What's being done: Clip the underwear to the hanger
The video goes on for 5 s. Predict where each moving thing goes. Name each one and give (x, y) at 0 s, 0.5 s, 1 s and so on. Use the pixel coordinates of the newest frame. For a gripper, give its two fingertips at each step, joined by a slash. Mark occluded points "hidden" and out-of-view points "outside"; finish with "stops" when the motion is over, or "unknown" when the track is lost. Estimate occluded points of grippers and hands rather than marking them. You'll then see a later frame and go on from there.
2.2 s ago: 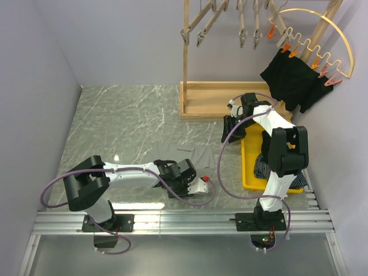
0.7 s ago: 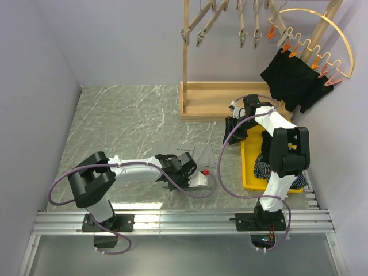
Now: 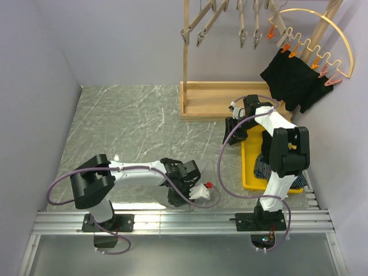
wooden clip hanger: (200, 18) (200, 18) (200, 18) (200, 18) (200, 18) (200, 18) (202, 15) (202, 11) (202, 9) (189, 20) (172, 38)
robot's left gripper: (178, 202)/(178, 206) (182, 106)/(189, 115) (155, 39)/(171, 44) (170, 41)/(185, 44) (174, 37)/(189, 39) (179, 34)/(187, 35) (182, 31)/(186, 32) (182, 22)/(186, 22) (176, 13)/(181, 14) (167, 19)/(171, 20) (149, 34)/(154, 35)
robot's right gripper: (224, 144)/(230, 144) (224, 138)/(231, 138) (224, 135)/(234, 136) (224, 135)/(234, 136) (224, 135)/(234, 136) (225, 135)/(234, 136) (225, 135)/(234, 136) (224, 136)/(234, 137) stops

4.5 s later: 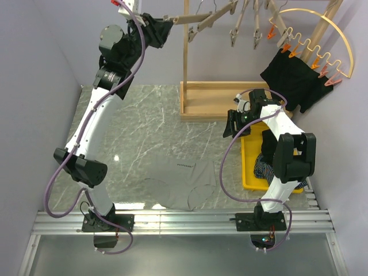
wooden clip hanger: (189, 20) (172, 38) (154, 75) (170, 115) (180, 120) (183, 120) (185, 118) (184, 121) (182, 125) stops
robot's left gripper: (167, 19)/(171, 20) (149, 34)/(154, 35) (131, 66)/(134, 66) (146, 105)/(148, 104) (154, 110)/(155, 108) (155, 111)/(156, 109) (156, 118)/(159, 117) (139, 118)/(149, 123) (147, 124)/(154, 131) (151, 128)/(156, 132) (152, 128)/(156, 130)
robot's right gripper: (224, 136)/(233, 137) (223, 136)/(231, 137) (222, 131)/(229, 132) (208, 118)/(216, 114) (191, 127)/(198, 118) (186, 131)/(189, 127) (190, 130)/(193, 125) (193, 126)/(195, 120) (188, 129)/(188, 123) stops

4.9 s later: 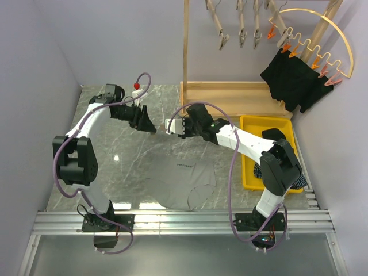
wooden clip hanger: (181, 126) (181, 126) (181, 126) (181, 126) (181, 129) (181, 133) (181, 134) (181, 134) (182, 136) (183, 138) (184, 140)
robot's left gripper: (151, 128)/(156, 131) (155, 129)/(155, 129) (155, 126)/(156, 126) (156, 129)/(157, 129) (156, 134)/(157, 134) (157, 136)/(157, 136) (157, 137)/(158, 137) (157, 138)/(157, 138) (157, 140)/(157, 140) (158, 141)/(158, 141) (161, 144)/(161, 144)
robot's right gripper: (189, 129)/(189, 123) (189, 130)/(189, 124) (190, 131)/(191, 118) (181, 136)/(184, 130) (170, 159)/(173, 156) (163, 155)/(167, 153) (158, 150)/(162, 148) (175, 137)/(179, 130) (168, 146)/(170, 141) (167, 160)/(170, 156) (167, 160)/(170, 155)

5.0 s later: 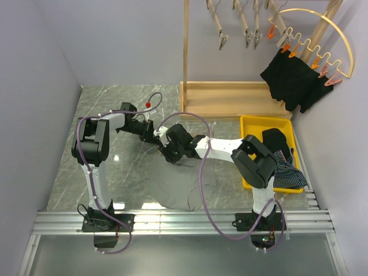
wooden clip hanger: (184, 140) (185, 141) (186, 142) (187, 144) (187, 145) stops

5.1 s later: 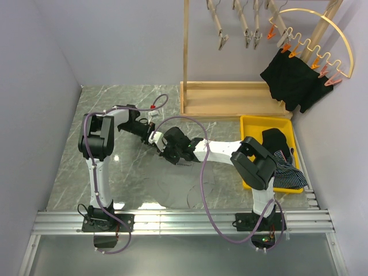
robot's left gripper: (162, 148)/(162, 148) (162, 150)/(162, 150) (160, 152)/(160, 152) (160, 153)/(160, 153) (159, 152)/(159, 153) (157, 151)/(159, 154) (152, 144)/(156, 148) (144, 131)/(151, 137) (165, 132)/(170, 143) (175, 137)/(179, 149) (174, 138)/(178, 149)
robot's right gripper: (167, 159)/(167, 159) (166, 158)/(166, 158) (166, 158)/(166, 158) (165, 157)/(165, 157) (165, 157)/(165, 157) (164, 157)/(164, 157) (164, 158)/(165, 156) (170, 140)/(174, 135) (217, 125)/(220, 124) (217, 142)/(218, 142) (213, 146)/(214, 146)

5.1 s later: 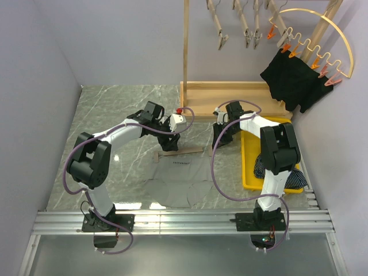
robot's left gripper: (174, 138)/(178, 150) (174, 139)/(178, 150) (184, 131)/(187, 141) (193, 133)/(197, 142) (199, 137)/(202, 146) (202, 142)/(204, 148) (203, 144)/(204, 148) stops

